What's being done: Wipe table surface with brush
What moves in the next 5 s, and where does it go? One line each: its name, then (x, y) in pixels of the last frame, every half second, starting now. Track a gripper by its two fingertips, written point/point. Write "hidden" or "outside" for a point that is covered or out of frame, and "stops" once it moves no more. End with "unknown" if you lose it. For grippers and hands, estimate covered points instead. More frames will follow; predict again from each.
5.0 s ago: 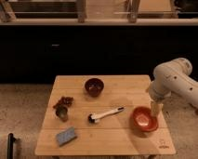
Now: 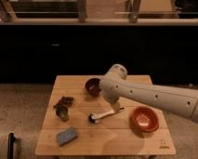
robot's right gripper: (115, 111)/(100, 95) (108, 108)/(101, 99) (106, 108)/(102, 103) (112, 115)/(103, 99) (111, 116)/(102, 98) (110, 117)/(102, 99) (110, 120)/(102, 102) (111, 121)/(104, 104) (110, 117)/(107, 109) (110, 113)/(110, 112) (110, 113)/(110, 111)

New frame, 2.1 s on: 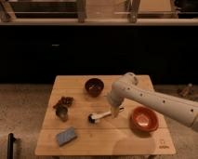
robot's right gripper: (111, 116)/(102, 98) (111, 117)/(102, 99) (110, 121)/(103, 103) (111, 121)/(104, 104) (110, 115)/(107, 110) (110, 113)/(110, 112) (110, 112)/(110, 111) (115, 113)/(114, 112) (115, 113)/(115, 112) (114, 113)/(113, 112) (114, 114)/(113, 112)

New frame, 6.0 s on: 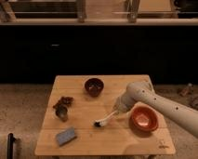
white dish brush with black bristles: (109, 117) (109, 115) (110, 114) (108, 108) (100, 112) (103, 116) (113, 112) (108, 109) (102, 113) (104, 116) (110, 112)
robot's right gripper: (114, 113)/(113, 112) (114, 112)/(113, 111) (114, 109)/(113, 108) (113, 105)/(112, 104) (103, 108)/(102, 107) (109, 115)/(108, 114) (119, 109)/(118, 108) (113, 105)/(112, 104) (105, 109)/(104, 108) (109, 113)/(108, 112) (117, 109)/(116, 108)

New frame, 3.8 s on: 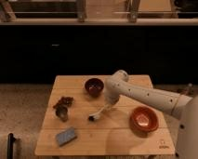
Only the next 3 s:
white dish brush with black bristles: (102, 111) (101, 118) (109, 114) (109, 109) (103, 109) (102, 115) (102, 118)
robot's right gripper: (107, 106)/(106, 105) (106, 113)/(105, 112) (115, 112)/(114, 111) (116, 105)/(115, 104) (107, 105)/(106, 104) (104, 112)/(103, 111) (110, 111)/(110, 111)

